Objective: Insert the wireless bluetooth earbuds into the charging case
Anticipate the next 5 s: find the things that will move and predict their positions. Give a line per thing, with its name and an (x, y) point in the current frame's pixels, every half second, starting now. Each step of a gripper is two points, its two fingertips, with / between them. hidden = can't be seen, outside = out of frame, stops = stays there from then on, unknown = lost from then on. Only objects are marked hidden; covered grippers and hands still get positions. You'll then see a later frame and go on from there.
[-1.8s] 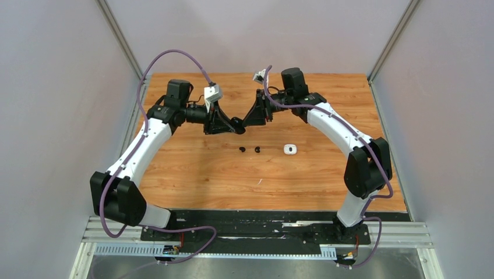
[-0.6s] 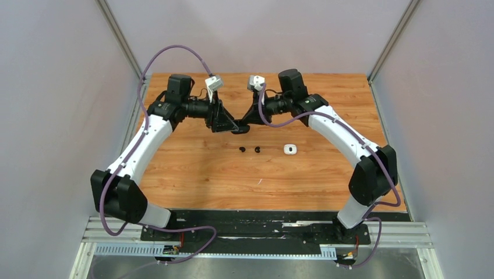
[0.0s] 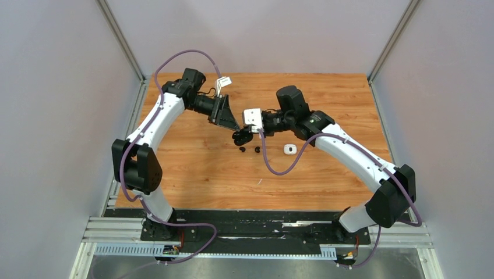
black charging case: (242, 137) (242, 135) (241, 134) (240, 134) (239, 133) (233, 134) (224, 136) (213, 138) (207, 140) stops
robot's left gripper: (237, 128)/(240, 129) (237, 132)/(239, 132) (238, 132)/(239, 132) (239, 129)/(239, 129) (239, 128)/(239, 128) (234, 131)/(235, 131) (220, 134)/(222, 135) (210, 137)/(212, 137) (204, 138)/(206, 138) stops
robot's right gripper: (244, 130)/(244, 128) (243, 126)/(243, 125) (242, 126)/(241, 125) (241, 125)/(241, 124) (241, 125)/(241, 123) (256, 111)/(259, 103) (261, 144)/(261, 139) (246, 145)/(246, 141) (244, 146)/(246, 143) stops

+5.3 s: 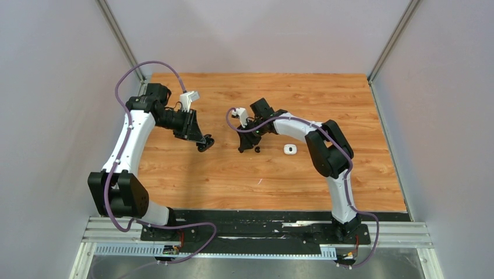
black charging case: (205, 143) (205, 144) (207, 143) (209, 142) (218, 140) stops
black earbud: (241, 150) (241, 150) (240, 142) (240, 132) (228, 132) (221, 139) stops
robot's left gripper: (203, 140)/(205, 141) (203, 142)/(205, 142) (203, 141)/(205, 142) (207, 139)/(208, 139) (217, 138)/(219, 137) stops
robot's right gripper: (241, 149)/(243, 146) (241, 148)/(241, 148) (241, 141)/(241, 141) (241, 130)/(241, 130) (229, 131)/(228, 130) (221, 142)/(220, 142) (216, 142)/(216, 141) stops

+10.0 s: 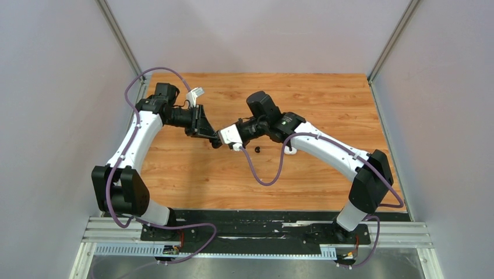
black charging case: (218, 139) (219, 140) (219, 140) (219, 140) (219, 140) (219, 139) (219, 138) (218, 140) (215, 141) (211, 142) (208, 143)
robot's left gripper: (217, 137)/(218, 136) (218, 137)/(219, 137) (218, 137)/(220, 137) (218, 137)/(220, 137) (218, 137)/(219, 136) (217, 138)/(219, 137) (219, 137)/(220, 137) (219, 138)/(220, 138) (212, 141)/(214, 141) (207, 140)/(209, 140) (206, 141)/(208, 141)
robot's right gripper: (219, 141)/(219, 140) (218, 142)/(217, 141) (218, 142)/(218, 141) (219, 142)/(218, 141) (219, 143)/(218, 142) (218, 146)/(217, 144) (217, 143)/(213, 135) (242, 134)/(242, 123) (258, 153)/(259, 147) (254, 145)/(254, 141) (258, 151)/(258, 148)

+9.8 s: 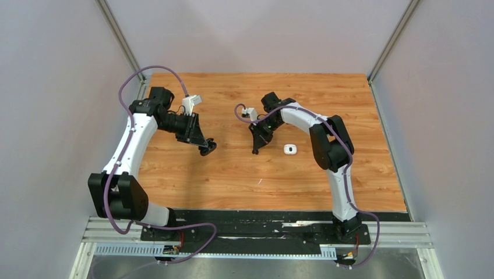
black charging case: (208, 146) (213, 145) (219, 143) (223, 142) (226, 141) (222, 143) (218, 145) (214, 147) (211, 148) (208, 148) (205, 147)
black earbud: (206, 150) (212, 148) (218, 146) (221, 145) (224, 144) (220, 146) (216, 148) (212, 150) (209, 151) (206, 151) (204, 150)
black earbud: (255, 151) (247, 139) (238, 131) (233, 133) (233, 135) (252, 143) (271, 151) (271, 154) stops
robot's left gripper: (205, 144)/(207, 145) (208, 144)/(210, 144) (219, 140)/(220, 141) (224, 137)/(225, 138) (224, 138)/(225, 139) (218, 137)/(220, 137) (216, 142)/(218, 143) (213, 146)/(215, 146) (207, 144)/(209, 145) (202, 144)/(204, 145) (202, 145)/(204, 146)
robot's right gripper: (255, 149)/(255, 149) (253, 129)/(253, 128) (237, 132)/(237, 131) (233, 134)/(233, 133) (232, 135)/(232, 134) (266, 133)/(267, 133) (281, 149)/(281, 149) (267, 148)/(273, 151) (261, 129)/(263, 125) (265, 154)/(260, 148) (267, 154)/(263, 150)

